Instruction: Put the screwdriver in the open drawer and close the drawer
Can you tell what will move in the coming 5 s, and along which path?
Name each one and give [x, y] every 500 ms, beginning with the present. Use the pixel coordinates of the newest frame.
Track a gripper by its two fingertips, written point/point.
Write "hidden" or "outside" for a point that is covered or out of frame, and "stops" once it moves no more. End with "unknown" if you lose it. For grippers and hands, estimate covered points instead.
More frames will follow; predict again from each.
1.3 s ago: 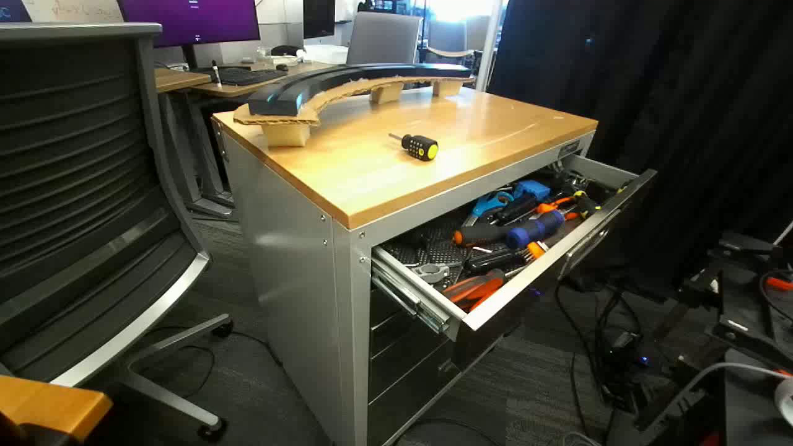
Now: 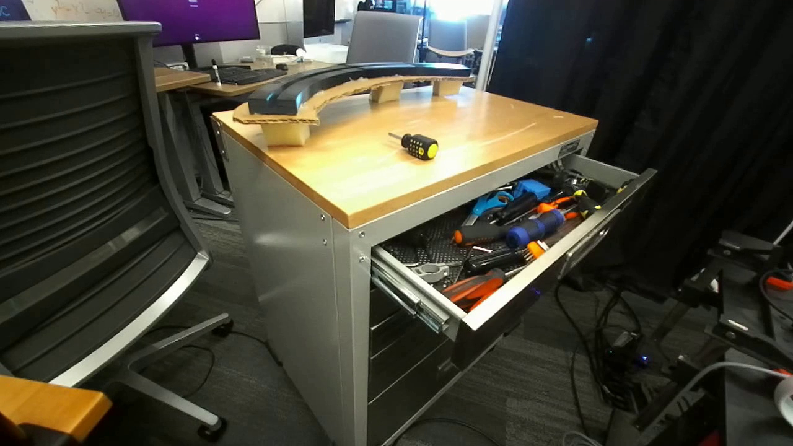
stubby black and yellow screwdriver: [416, 146] [416, 146] [416, 146] [416, 146] [416, 146] [416, 146] [426, 147] [460, 152] [488, 191] [492, 242] [489, 243]
gripper: outside outside outside [573, 92]/[562, 105] [487, 127]/[461, 146] [446, 143]/[415, 162] [421, 135]/[402, 147] [432, 143]/[423, 151] [502, 148]/[502, 157] [524, 140]/[529, 165] [633, 136]/[639, 169]

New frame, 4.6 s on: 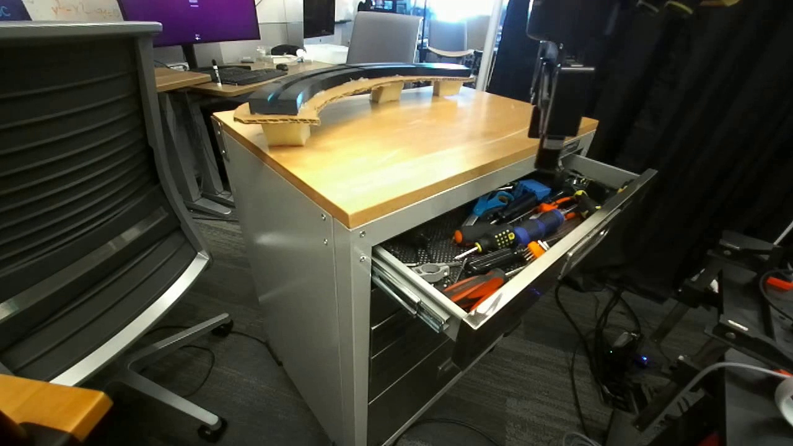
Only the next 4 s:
metal tool drawer with black front: [515, 250] [515, 250] [515, 250] [515, 250] [515, 250] [515, 250] [501, 246] [484, 240] [466, 234]
gripper: [537, 138]/[545, 167] [642, 142]/[643, 171] [610, 188]/[604, 197] [611, 202]/[609, 204] [625, 207]/[622, 209] [630, 210]/[627, 212] [613, 219]/[611, 221] [571, 219]/[570, 221] [524, 216]/[522, 218]

